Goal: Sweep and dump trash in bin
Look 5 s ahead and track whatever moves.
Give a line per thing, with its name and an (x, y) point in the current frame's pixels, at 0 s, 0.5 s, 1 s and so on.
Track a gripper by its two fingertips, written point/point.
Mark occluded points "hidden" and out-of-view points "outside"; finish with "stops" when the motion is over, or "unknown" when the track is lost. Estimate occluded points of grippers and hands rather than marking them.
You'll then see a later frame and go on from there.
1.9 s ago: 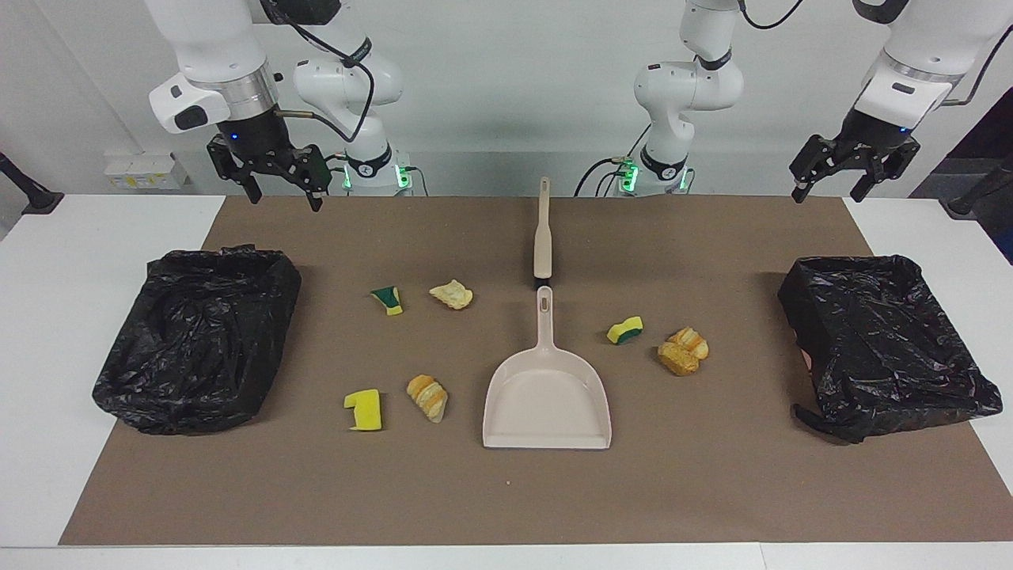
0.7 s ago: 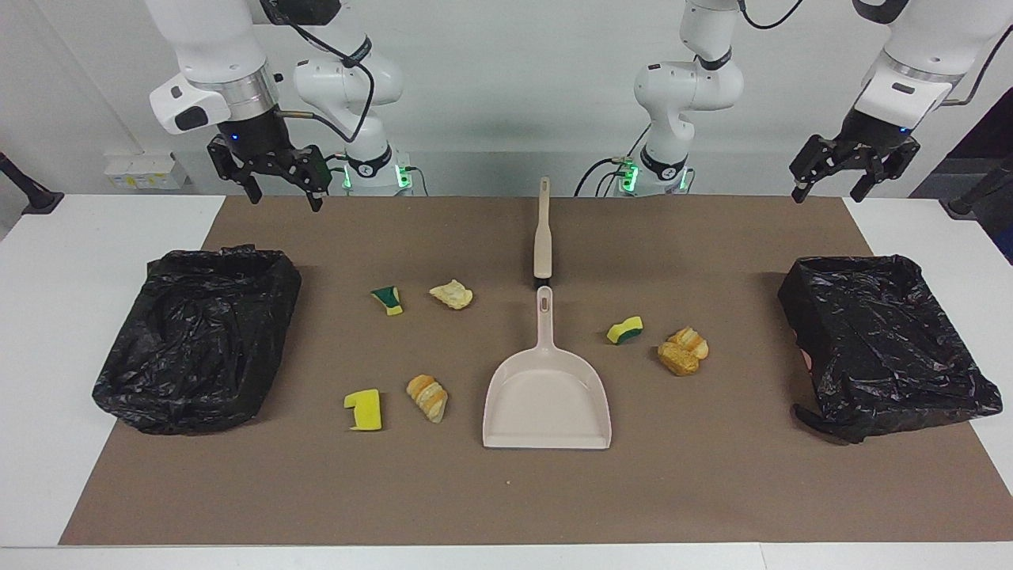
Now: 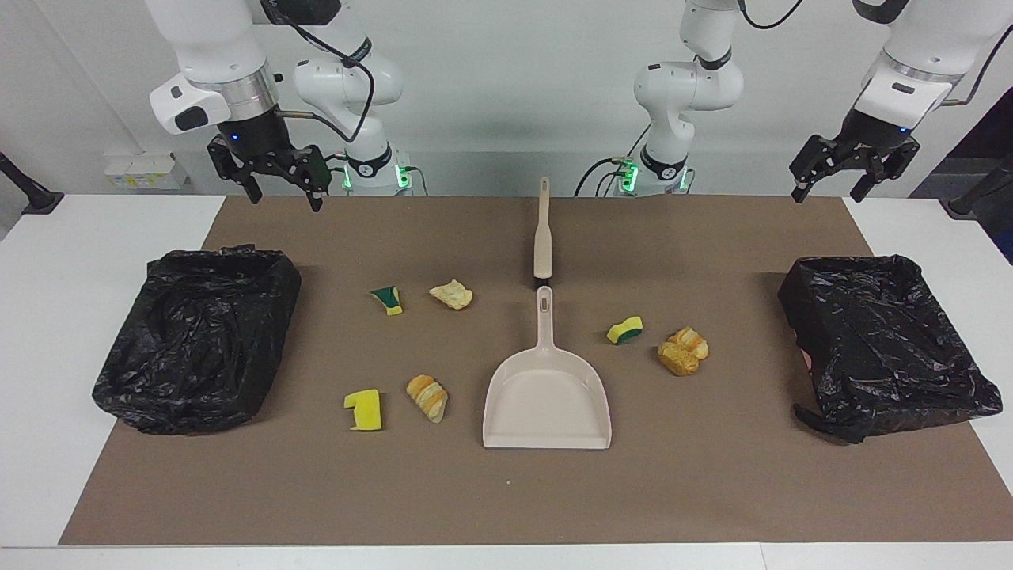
robot's right gripper: (259, 201)/(315, 208) (259, 201)/(315, 208) (259, 201)/(315, 208) (259, 201)/(315, 208) (255, 201)/(311, 209) (259, 202)/(315, 210) (290, 240)/(345, 248) (338, 286)/(392, 295) (398, 325)/(451, 333) (477, 336)/(527, 342) (511, 338)/(558, 341)

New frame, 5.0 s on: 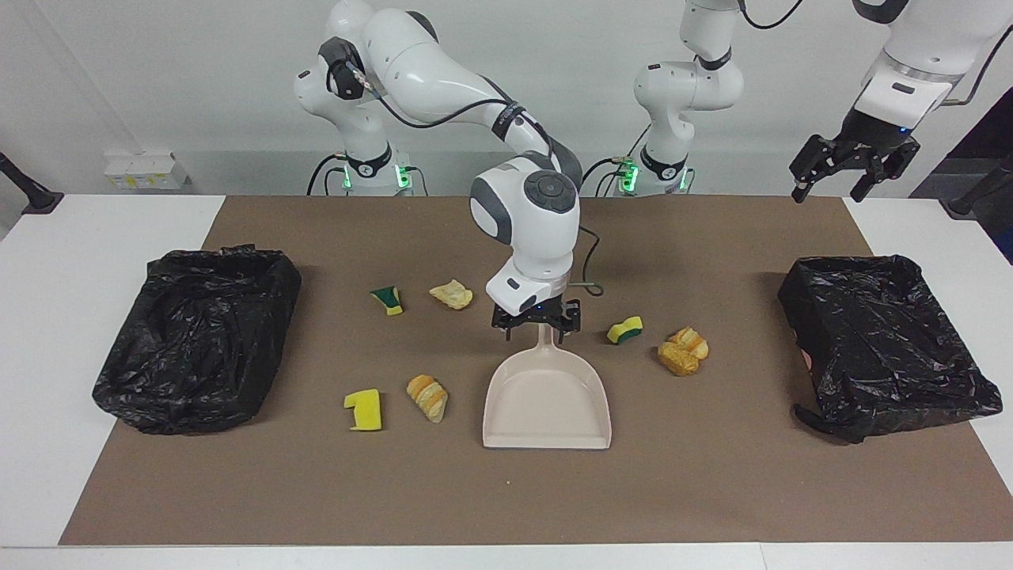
beige dustpan: (546, 388) (546, 388) (546, 388) (546, 388) (549, 390) (550, 395) (549, 401) (552, 402) (540, 395) (530, 385) (527, 371)
robot's left gripper: (801, 199)/(855, 197) (801, 199)/(855, 197) (779, 198)/(835, 199) (775, 198)/(831, 199) (771, 200)/(827, 201) (733, 207)/(787, 211) (645, 212)/(695, 217) (577, 200)/(621, 205) (540, 201)/(579, 206) (531, 212)/(568, 215) (524, 205)/(559, 208)
robot's right gripper: (510, 338)/(557, 341) (524, 334)/(570, 336) (524, 334)/(568, 335) (533, 335)/(555, 335) (536, 335)/(551, 335) (533, 333)/(548, 331) (509, 349)/(523, 343) (503, 353)/(515, 345) (483, 363)/(492, 351) (471, 367)/(476, 355) (471, 360)/(472, 347)

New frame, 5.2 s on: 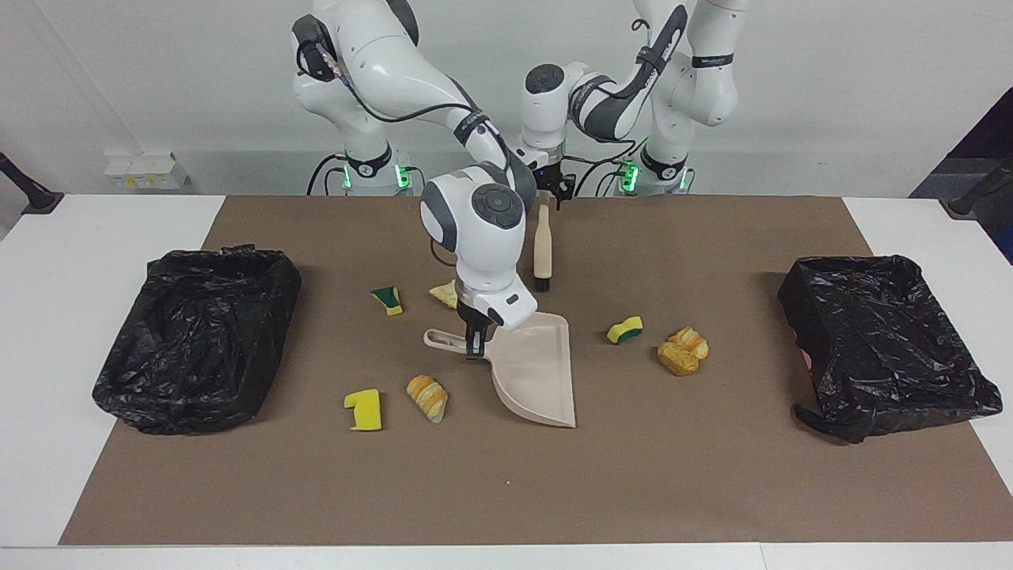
beige dustpan: (526, 366) (530, 363) (540, 354) (550, 349) (558, 347) (560, 347) (560, 347) (560, 347) (560, 347) (555, 350) (519, 347)
beige hand brush: (543, 238) (543, 239) (581, 243) (692, 268) (744, 311) (712, 326) (648, 321) (609, 317) (639, 296) (641, 266) (596, 246)
yellow and green sponge piece: (625, 329) (625, 329) (625, 329) (625, 329) (625, 329) (625, 329) (583, 330) (552, 334) (549, 336) (543, 338) (510, 334)
golden bread roll: (677, 358) (677, 358) (677, 358) (677, 358) (677, 358) (673, 358) (621, 353) (581, 350) (577, 350) (571, 353) (536, 350)
small striped croissant: (690, 342) (690, 342) (690, 342) (690, 342) (690, 342) (678, 339) (622, 328) (580, 324) (577, 325) (572, 327) (541, 324)
robot's left gripper: (527, 206)/(556, 209) (538, 210)/(547, 211) (574, 205)/(585, 205) (672, 220)/(684, 217) (736, 273)/(748, 272) (700, 286)/(712, 285) (633, 277)/(644, 276) (590, 271)/(601, 272) (623, 251)/(635, 251) (619, 219)/(631, 217) (575, 206)/(586, 205)
robot's right gripper: (472, 358)/(472, 345) (477, 359)/(477, 346) (487, 353)/(486, 340) (498, 348)/(497, 335) (506, 346)/(505, 333) (509, 345)/(508, 333) (509, 345)/(509, 332) (509, 345)/(509, 332) (509, 345)/(508, 332) (502, 347)/(502, 335) (469, 341)/(470, 329)

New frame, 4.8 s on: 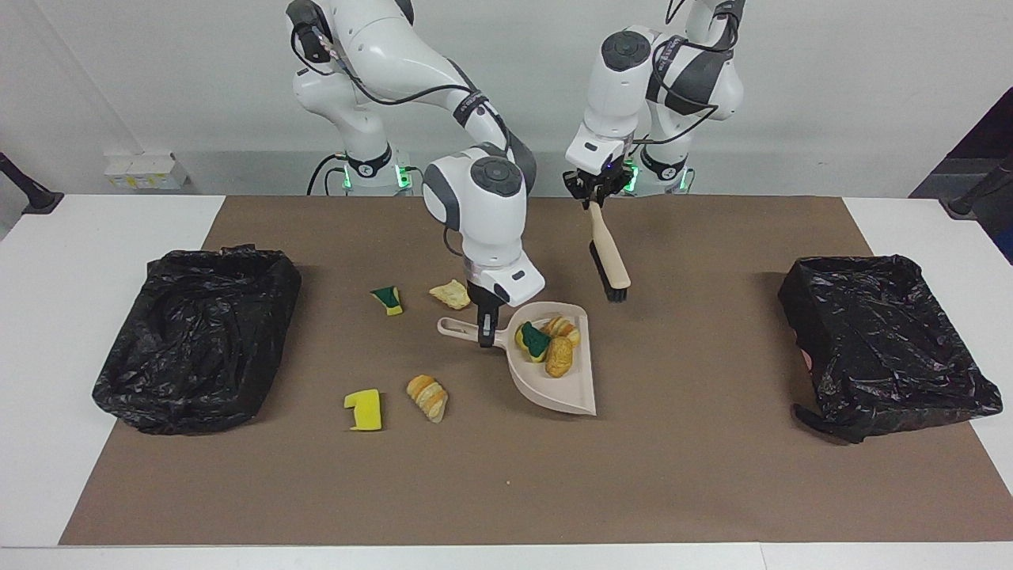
beige dustpan: (541, 353) (480, 336) (395, 324) (289, 310) (199, 292) (159, 299) (150, 304) (141, 304) (131, 304) stops
beige hand brush: (606, 244) (578, 249) (568, 253) (562, 251) stops
yellow and green sponge piece: (532, 340) (473, 324) (391, 310) (287, 295) (199, 276) (164, 283) (170, 292) stops
golden bread roll: (559, 356) (497, 340) (414, 328) (309, 312) (217, 295) (187, 308) (227, 333) (239, 339) stops
small striped croissant: (560, 329) (507, 315) (431, 302) (330, 286) (242, 271) (210, 282) (243, 300) (254, 301) stops
robot's left gripper: (586, 208)/(597, 206) (556, 219)/(566, 218) (554, 223)/(565, 222) (550, 225)/(576, 223) (578, 245)/(617, 241) (666, 254)/(710, 255) (730, 241)/(781, 242) (760, 218)/(814, 219) (763, 210)/(818, 211) stops
robot's right gripper: (486, 346)/(487, 334) (424, 328)/(427, 316) (330, 312)/(337, 299) (215, 304)/(223, 292) (117, 273)/(128, 261) (82, 264)/(95, 252) (84, 259)/(100, 248) (59, 248)/(74, 236) (69, 255)/(79, 241) (70, 263)/(76, 248) (68, 264)/(74, 248)

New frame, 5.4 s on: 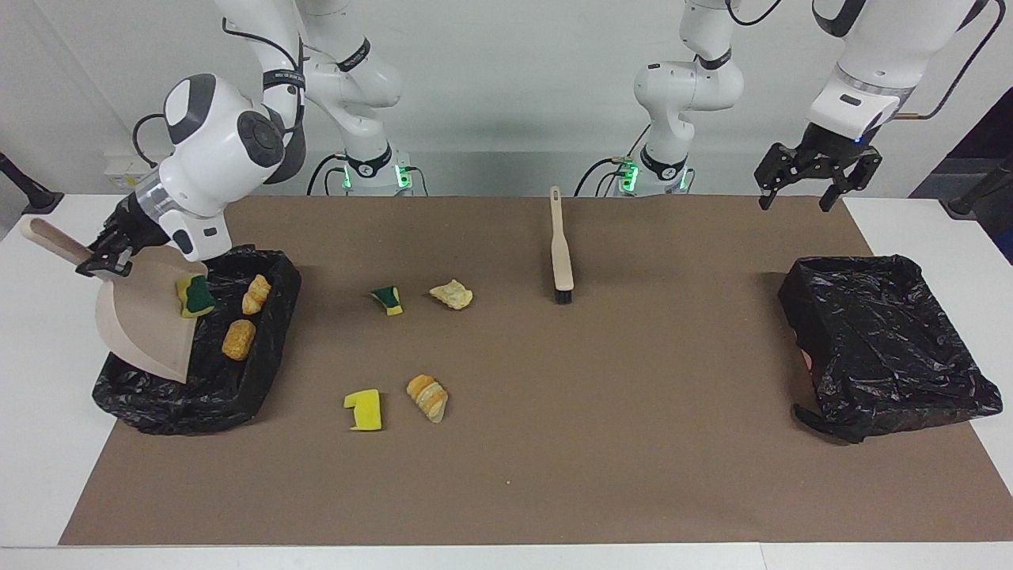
beige dustpan: (138, 306) (132, 303) (131, 302) (149, 310) (188, 327) (225, 342) (252, 356) (315, 368) (400, 398) (482, 424) (540, 419)
yellow and green sponge piece: (195, 296) (211, 317) (211, 317) hidden hidden hidden hidden (211, 317) stops
robot's left gripper: (767, 206)/(823, 207) (767, 206)/(823, 207) (784, 207)/(838, 206) (788, 209)/(843, 207) stops
robot's right gripper: (83, 272)/(89, 257) (73, 265)/(82, 250) (56, 255)/(65, 241) (81, 262)/(94, 250) (135, 282)/(150, 271) (164, 287)/(182, 279) (195, 296)/(215, 289) (292, 297)/(312, 294) (394, 325)/(412, 324) (472, 360)/(489, 360) (526, 362)/(542, 362)

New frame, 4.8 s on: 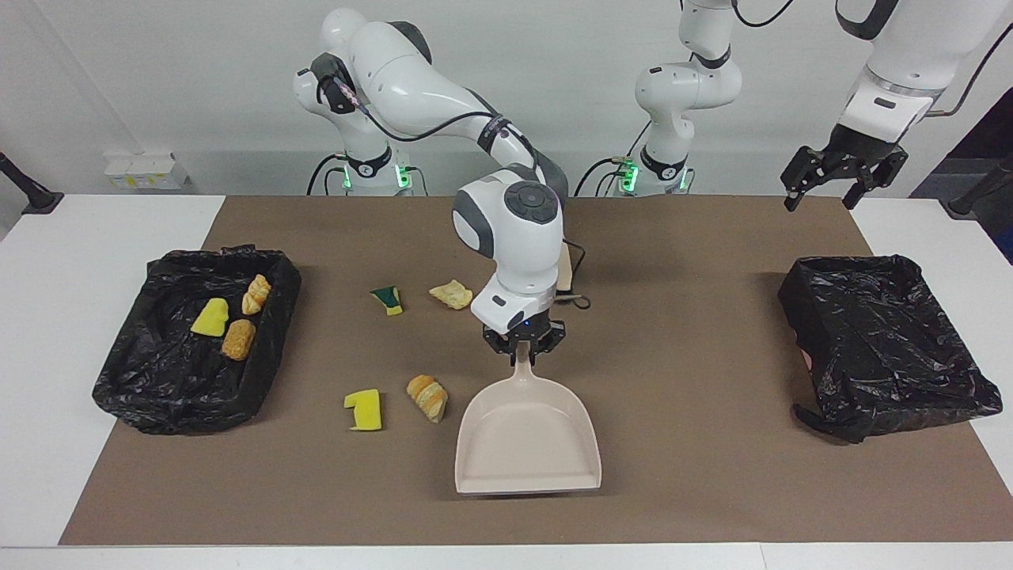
beige dustpan: (527, 426) (564, 408) (581, 394) stops
robot's left gripper: (793, 207)/(847, 205) (793, 207)/(847, 205) (793, 207)/(847, 205) (793, 207)/(847, 205) (793, 207)/(847, 205) (793, 207)/(847, 205) (778, 208)/(834, 208) (692, 271)/(746, 273) (577, 314)/(625, 316) (558, 325)/(602, 327) (557, 330)/(600, 334)
robot's right gripper: (513, 363)/(529, 363) (551, 351)/(566, 351) (567, 339)/(582, 339) (562, 341)/(584, 341) (549, 339)/(583, 340) (453, 321)/(505, 329) (400, 284)/(454, 297) (358, 275)/(411, 291) (347, 277)/(399, 292) (319, 281)/(370, 296) (297, 265)/(349, 280)

